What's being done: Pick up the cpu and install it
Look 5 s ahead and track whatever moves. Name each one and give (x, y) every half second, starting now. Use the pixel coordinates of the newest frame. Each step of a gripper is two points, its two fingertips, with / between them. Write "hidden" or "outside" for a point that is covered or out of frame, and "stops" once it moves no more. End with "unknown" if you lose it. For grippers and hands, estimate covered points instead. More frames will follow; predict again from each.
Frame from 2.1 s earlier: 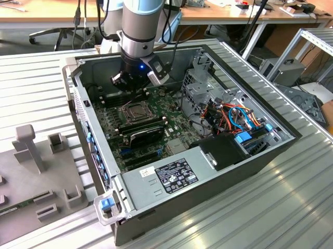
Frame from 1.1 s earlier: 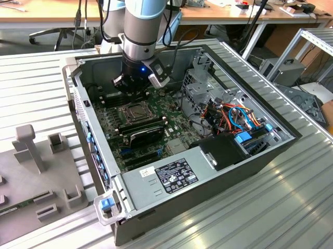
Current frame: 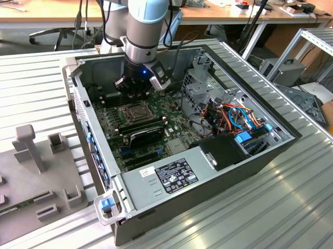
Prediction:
gripper: (134, 100)/(133, 100) (134, 100)/(134, 100) (134, 99)/(134, 99) (134, 98)/(134, 98) (134, 98)/(134, 98) (134, 98)/(134, 98) (133, 96)/(133, 96) (133, 95)/(133, 95) (134, 92)/(134, 92) (133, 92)/(133, 92) (128, 93)/(128, 93)

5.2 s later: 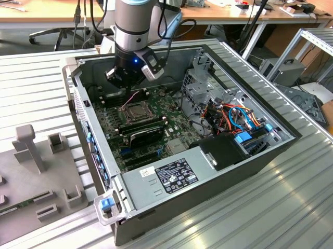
gripper: (127, 93)/(127, 93) (128, 93)/(128, 93) (129, 94)/(129, 95) (129, 94)/(129, 95) (129, 94)/(129, 94) (129, 95)/(129, 95) (129, 95)/(129, 95) (130, 95)/(129, 96) (131, 96)/(131, 96) stops

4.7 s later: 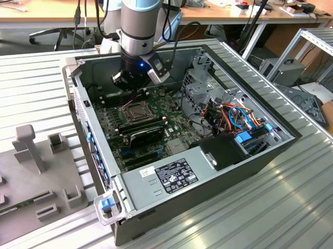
gripper: (133, 96)/(133, 96) (134, 96)/(134, 96) (136, 96)/(136, 96) (137, 97)/(137, 97) (138, 98)/(138, 98) (139, 99)/(139, 99) (139, 100)/(139, 100) (139, 99)/(138, 100) stops

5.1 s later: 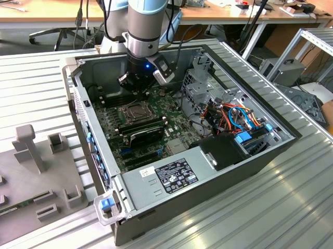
gripper: (139, 97)/(139, 97) (132, 98)/(132, 98) (131, 97)/(131, 98) stops

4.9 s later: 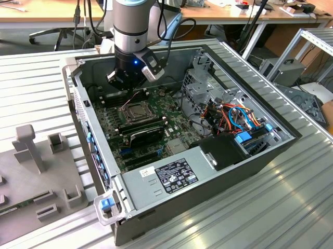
gripper: (129, 95)/(129, 95) (129, 95)/(129, 95) (130, 95)/(129, 95) (130, 96)/(130, 96) (131, 97)/(131, 97) (133, 98)/(132, 98) (134, 99)/(134, 99) (136, 100)/(135, 100) stops

